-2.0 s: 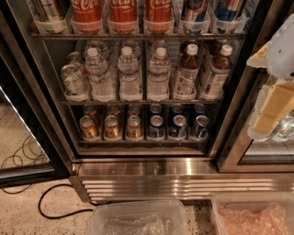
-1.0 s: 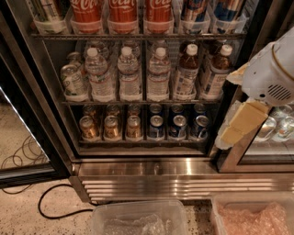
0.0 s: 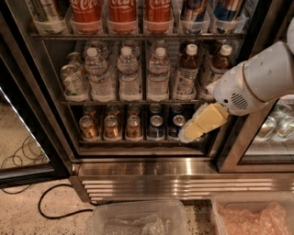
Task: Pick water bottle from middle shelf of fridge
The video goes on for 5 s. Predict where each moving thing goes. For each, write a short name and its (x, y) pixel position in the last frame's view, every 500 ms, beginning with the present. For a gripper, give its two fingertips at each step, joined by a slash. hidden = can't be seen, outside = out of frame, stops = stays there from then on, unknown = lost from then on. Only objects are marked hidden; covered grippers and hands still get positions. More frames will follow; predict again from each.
robot gripper: (181, 139)/(206, 88) (155, 144)/(189, 102) (136, 151)/(178, 118) (130, 137)/(176, 111) (135, 114)/(180, 95) (126, 112)/(175, 95) (117, 110)/(171, 95) (117, 105)/(174, 89) (116, 103)/(172, 88) (111, 103)/(161, 88) (116, 99)/(153, 89)

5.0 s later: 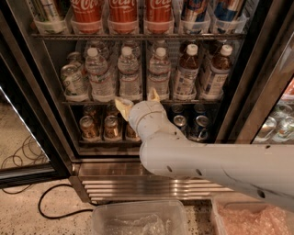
robot gripper: (116, 99)/(153, 89) (119, 98)/(157, 88) (124, 97)/(164, 90) (130, 93)/(165, 87) (136, 88)/(166, 84) (140, 84)/(167, 81) (138, 80)/(167, 77) (140, 81)/(168, 78) (142, 82)/(168, 79) (143, 80)/(169, 78) (144, 77)/(170, 75)

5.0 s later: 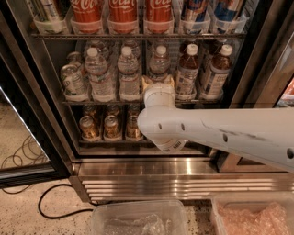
clear water bottle with white cap: (159, 73) (160, 72) (160, 72) (159, 71) (158, 69) (157, 68) (157, 62) (158, 53) (162, 45) (162, 54) (161, 63)
robot gripper: (144, 77)/(170, 75) (147, 75)/(170, 74) (149, 75)/(169, 74) (148, 73)/(169, 72) (147, 71)/(168, 71) (146, 70)/(167, 69) (143, 63)/(168, 62) (144, 52)/(171, 51) (146, 45)/(175, 43) (146, 57)/(175, 54) (146, 69)/(174, 65)

